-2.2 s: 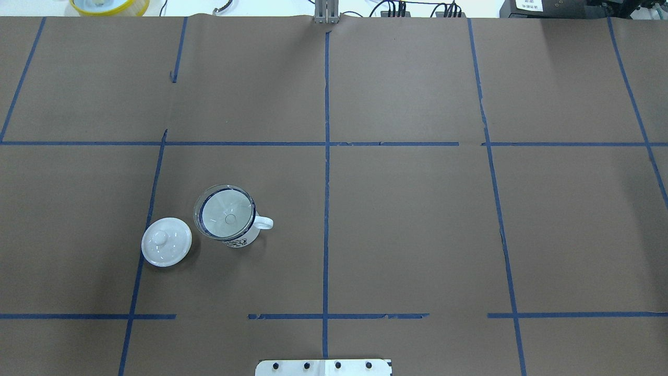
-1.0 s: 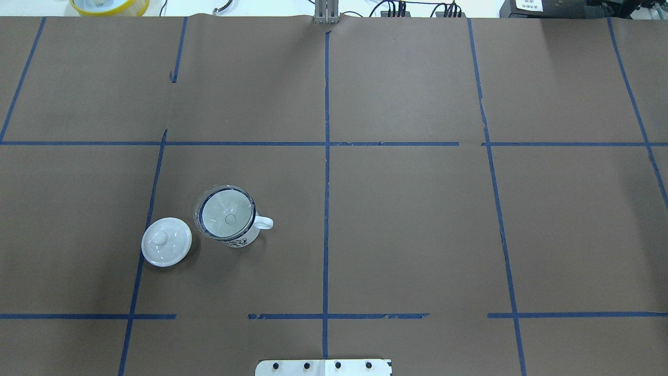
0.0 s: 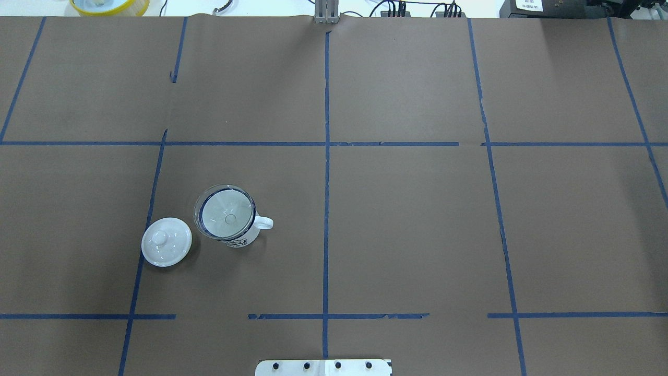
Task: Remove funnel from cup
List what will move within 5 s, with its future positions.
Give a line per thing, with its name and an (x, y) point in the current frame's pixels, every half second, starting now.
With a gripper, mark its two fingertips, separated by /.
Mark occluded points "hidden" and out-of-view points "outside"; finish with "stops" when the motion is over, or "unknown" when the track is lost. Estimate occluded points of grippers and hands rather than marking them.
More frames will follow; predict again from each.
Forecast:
clear glass funnel: (225, 213) (225, 213) (225, 213) (225, 213) (225, 213) (225, 213) (224, 210) (215, 197) (207, 184) (205, 162) (217, 122)
robot's left gripper: outside outside/(14, 117) (112, 170)/(154, 143) (185, 205)/(220, 174) (213, 212)/(247, 183) (224, 210)/(254, 185) (232, 207)/(252, 191) (248, 195)/(249, 194) (230, 174)/(232, 173) (238, 117)/(240, 116) (243, 85)/(244, 84)

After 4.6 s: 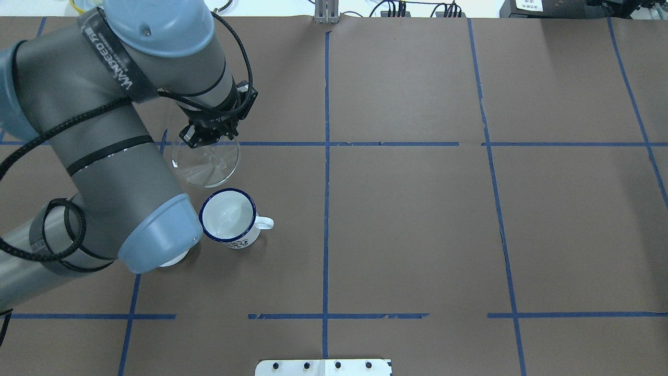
clear glass funnel: (206, 160) (218, 118) (226, 91) (225, 95) (227, 100) stops
robot's left gripper: (241, 112)/(243, 111) (242, 81)/(243, 80) (230, 67)/(231, 66) (227, 71)/(227, 69) (215, 91)/(222, 65) (194, 133)/(213, 102) (115, 183)/(149, 158) (111, 229)/(152, 206) (145, 238)/(184, 216) (139, 247)/(177, 225) (151, 246)/(171, 234)

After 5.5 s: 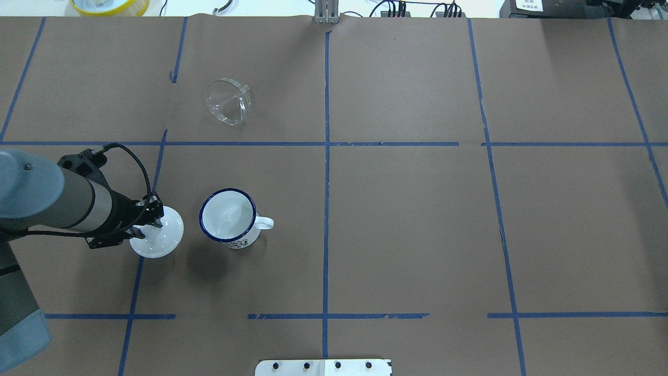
white round lid with knob: (157, 232) (160, 219) (187, 210) (205, 210) (217, 215) (228, 220) (229, 218) (228, 217) (226, 212) (224, 206) (224, 204)
robot's left gripper: (144, 234)/(159, 225) (141, 221)/(158, 210) (188, 206)/(204, 197) (209, 214)/(224, 205) (214, 220)/(230, 211) (216, 219)/(232, 209) (216, 216)/(231, 206) (216, 216)/(232, 207) (215, 212)/(231, 203) (211, 200)/(226, 191) (210, 196)/(225, 187)

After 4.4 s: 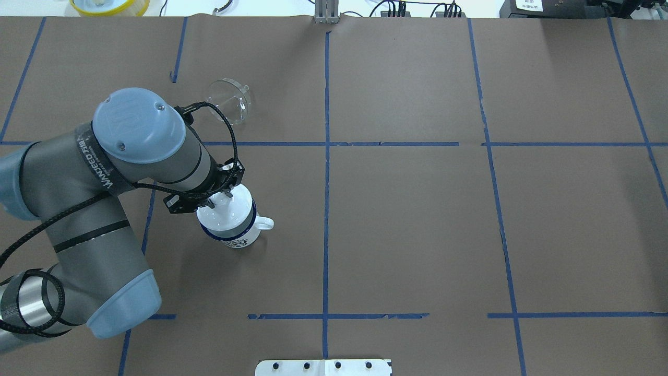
robot's left gripper: (212, 202)/(227, 193) (210, 196)/(225, 187) (210, 197)/(226, 188) (211, 200)/(227, 191) (211, 203)/(227, 193) (212, 203)/(227, 194) (213, 205)/(228, 195) (213, 207)/(228, 197) (214, 210)/(229, 201) (198, 216)/(238, 192) (146, 191)/(192, 178)

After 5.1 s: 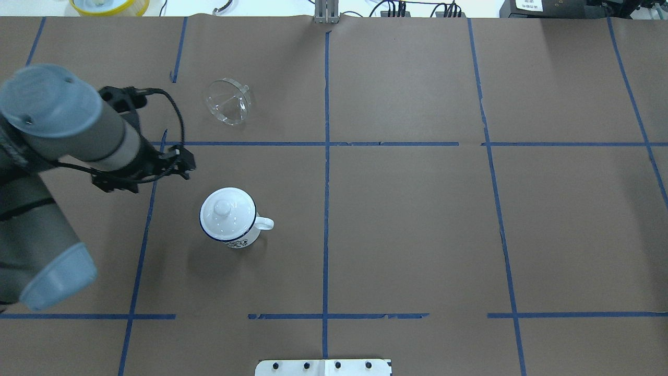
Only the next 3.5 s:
robot's left gripper: (122, 182)/(168, 172) outside/(23, 156) outside outside outside outside outside outside

